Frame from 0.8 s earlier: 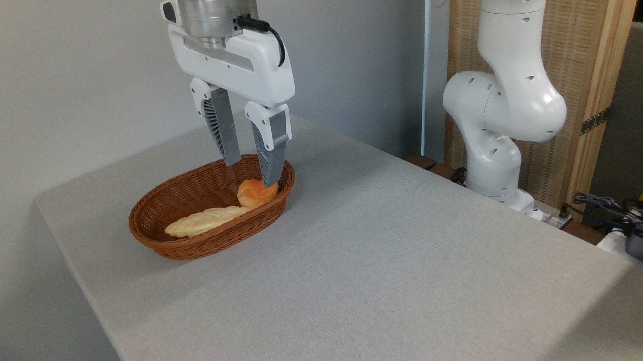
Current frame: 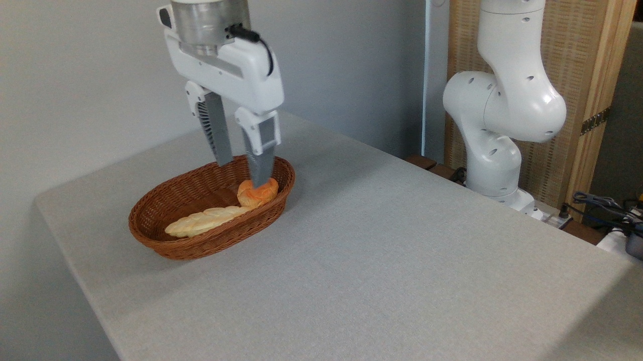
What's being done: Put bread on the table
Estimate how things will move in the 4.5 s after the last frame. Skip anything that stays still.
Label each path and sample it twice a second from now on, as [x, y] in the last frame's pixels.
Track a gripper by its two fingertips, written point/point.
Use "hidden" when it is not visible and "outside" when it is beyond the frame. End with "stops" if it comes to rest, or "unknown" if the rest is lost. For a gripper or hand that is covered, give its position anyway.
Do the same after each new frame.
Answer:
long pale braided bread: [210, 224] [210, 224] [210, 224] [210, 225] [209, 223] [209, 213] [219, 206] [271, 234] [253, 290] [257, 289]
robot gripper: [225, 163]/[260, 186] [209, 182]/[236, 206] [197, 200]/[217, 225] [203, 213]/[219, 231] [204, 213]/[216, 228] [200, 201]/[208, 208] [206, 193]/[213, 197] [258, 209]/[265, 214] [261, 205]/[273, 214] [226, 163]/[261, 186]

